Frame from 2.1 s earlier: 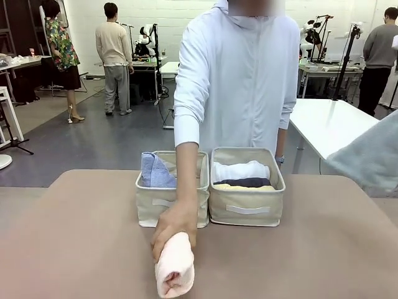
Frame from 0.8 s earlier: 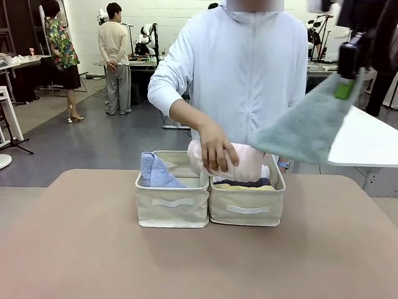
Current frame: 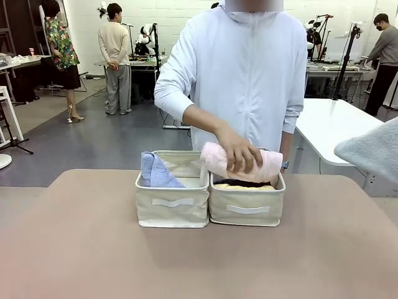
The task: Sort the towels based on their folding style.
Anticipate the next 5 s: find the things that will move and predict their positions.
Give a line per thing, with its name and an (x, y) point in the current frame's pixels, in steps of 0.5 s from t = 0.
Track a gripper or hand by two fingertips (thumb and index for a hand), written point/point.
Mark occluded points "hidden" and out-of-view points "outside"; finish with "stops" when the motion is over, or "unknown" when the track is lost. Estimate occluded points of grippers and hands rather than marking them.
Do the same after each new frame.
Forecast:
pink rolled towel: (241, 163) (244, 169) stops
green triangle-folded towel: (382, 153) (390, 155) (385, 158) (373, 158) (372, 157) (361, 153) (298, 135) (235, 116) (232, 118) (211, 121) (198, 126)
hand on the left: (250, 152)/(261, 166) (254, 159)/(265, 171) (256, 159)/(264, 171) (240, 152)/(240, 161) (207, 146)/(205, 152) outside outside outside outside outside outside
robot's right gripper: outside outside outside outside outside outside (360, 83)/(359, 85) (241, 83)/(240, 85) (238, 85)/(237, 87) (211, 88)/(211, 90) (190, 88)/(190, 90)

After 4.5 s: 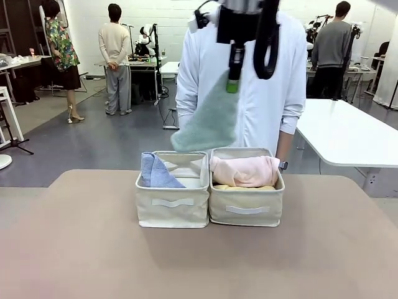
green triangle-folded towel: (211, 121) (198, 126) (184, 130) (179, 142) (180, 155) (179, 158) (184, 168) (186, 171) stops
robot's right gripper: (211, 88)/(211, 90) (190, 88)/(190, 90) (180, 103)/(180, 105) (175, 116)/(175, 118) (174, 136)/(174, 139) (174, 136)/(174, 139) (178, 153)/(178, 155) (180, 159)/(181, 161) (178, 152)/(181, 163) (178, 151)/(181, 162) (182, 146)/(186, 157)

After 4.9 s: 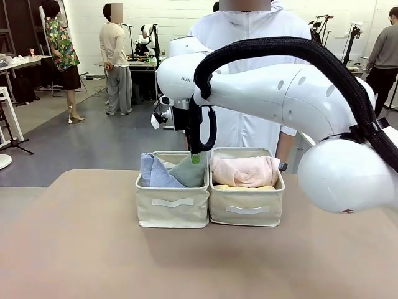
robot's right gripper: (178, 149)/(182, 161) (226, 119)/(227, 127) (285, 148)/(281, 157) (296, 173)/(292, 185) (297, 168)/(296, 179) (301, 167)/(304, 178) (301, 167)/(304, 178) (302, 166)/(309, 176) (300, 167)/(304, 178) (302, 165)/(305, 175) (380, 111)/(389, 118)

